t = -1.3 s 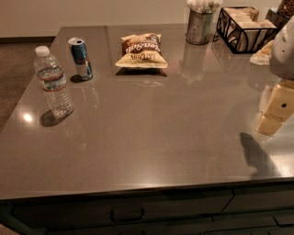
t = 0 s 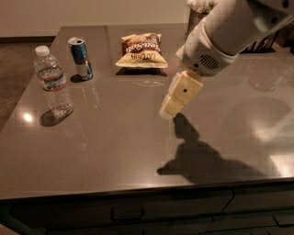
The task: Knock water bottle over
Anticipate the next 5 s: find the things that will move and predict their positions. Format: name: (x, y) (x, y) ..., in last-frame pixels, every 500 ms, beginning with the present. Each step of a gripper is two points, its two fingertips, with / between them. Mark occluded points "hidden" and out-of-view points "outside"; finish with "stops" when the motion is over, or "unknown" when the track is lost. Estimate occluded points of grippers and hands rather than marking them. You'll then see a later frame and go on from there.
clear plastic water bottle: (54, 84) (54, 84) (54, 84) (54, 84) (54, 84) (53, 84) (51, 84) (66, 77) (92, 69) (122, 73) (144, 81)
robot gripper with tan fingers: (165, 116)/(168, 99) (118, 119)/(123, 100) (83, 115)/(91, 97) (55, 107)/(66, 91) (34, 104)/(47, 87) (26, 98)/(40, 84) (29, 87)/(40, 80) (49, 77)/(58, 72) (77, 69)/(85, 63) (111, 78)/(116, 68) (134, 87)/(137, 76)

